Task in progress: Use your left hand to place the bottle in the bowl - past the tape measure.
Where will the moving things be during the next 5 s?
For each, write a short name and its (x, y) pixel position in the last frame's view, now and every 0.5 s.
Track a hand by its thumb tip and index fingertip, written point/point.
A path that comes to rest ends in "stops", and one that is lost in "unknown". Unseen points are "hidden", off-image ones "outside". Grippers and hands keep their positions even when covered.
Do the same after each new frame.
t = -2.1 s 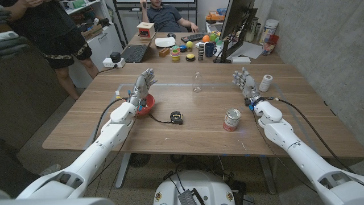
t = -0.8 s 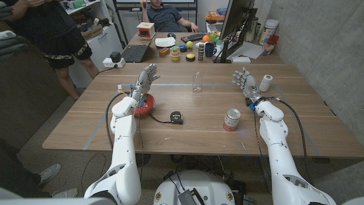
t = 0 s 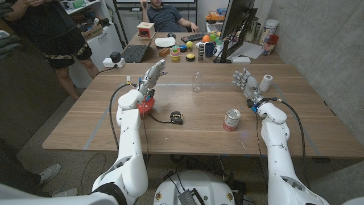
left robot hand: (167, 73)/(164, 60) (168, 71)/(168, 58) (173, 62)/(168, 56) (180, 62)/(172, 55) (187, 65)/(177, 55) (190, 67)/(179, 55) (193, 69)/(182, 57) (197, 72)/(185, 58) (201, 73)/(190, 59) (203, 74)/(192, 61) (206, 76)/(195, 62)
right robot hand: (245, 68)/(236, 71) (245, 68)/(236, 72) (246, 68)/(236, 72) (246, 68)/(236, 71) (247, 67)/(237, 70) (248, 68)/(237, 71) (250, 69)/(238, 71) (250, 70)/(239, 72) (252, 71)/(240, 74) stops

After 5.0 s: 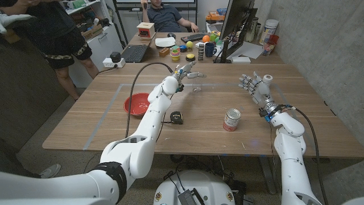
clear plastic bottle: (197, 82) (197, 82) (198, 82) (198, 83) (198, 83) (197, 82) (195, 80) (192, 77) (190, 75) (187, 73) (181, 73)
left robot hand: (206, 76)/(195, 62) (207, 78)/(197, 64) (209, 81)/(198, 68) (209, 84)/(199, 71) (208, 84)/(200, 72) (206, 82)/(200, 73) (205, 80)/(198, 72) (204, 79)/(196, 70) (202, 77)/(193, 68) (199, 75)/(191, 66) (193, 75)/(185, 66)
right robot hand: (254, 72)/(242, 75) (255, 72)/(244, 75) (256, 72)/(244, 75) (256, 72)/(245, 75) (256, 72)/(244, 75) (255, 72)/(243, 75) (253, 72)/(242, 75) (252, 72)/(241, 76) (251, 73)/(240, 76) (249, 73)/(238, 76) (246, 73)/(234, 76)

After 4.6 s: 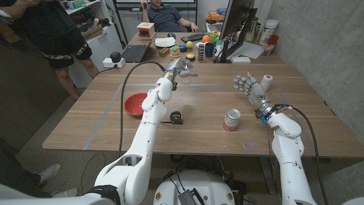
clear plastic bottle: (187, 73) (180, 73) (173, 74) (166, 76) (158, 78) (151, 80) (145, 83) (141, 86) (139, 90) (137, 94) (136, 97)
left robot hand: (198, 75)/(190, 66) (191, 75)/(183, 66) (185, 76)/(177, 67) (178, 77)/(170, 67) (171, 79)/(163, 69) (165, 82)/(156, 71) (158, 85)/(149, 74) (154, 88)/(146, 77) (152, 92)/(145, 81) (150, 96)/(144, 85) (148, 99)/(142, 88)
right robot hand: (249, 73)/(237, 76) (245, 73)/(234, 76) (241, 73)/(230, 77) (237, 73)/(227, 77) (233, 73)/(223, 77) (230, 72)/(220, 76) (227, 72)/(217, 76) (225, 72)/(215, 77) (224, 70)/(214, 74) (225, 66)/(215, 69) (225, 64)/(215, 68)

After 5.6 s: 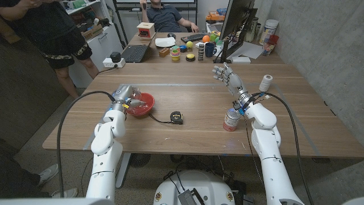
left robot hand: (146, 103)/(139, 92) (146, 105)/(139, 94) (145, 105)/(138, 93) (144, 104)/(137, 91) (143, 101)/(136, 89) (144, 99)/(135, 86) (145, 97)/(136, 83) (147, 96)/(136, 81) (146, 94)/(135, 79) (146, 91)/(134, 75) (145, 88)/(133, 72)

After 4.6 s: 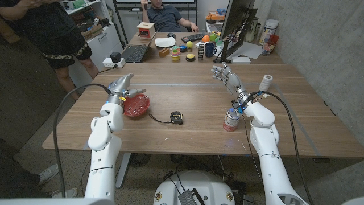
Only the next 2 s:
left robot hand: (146, 90)/(134, 75) (145, 87)/(133, 71) (144, 83)/(130, 67) (142, 79)/(128, 63) (142, 75)/(127, 60)

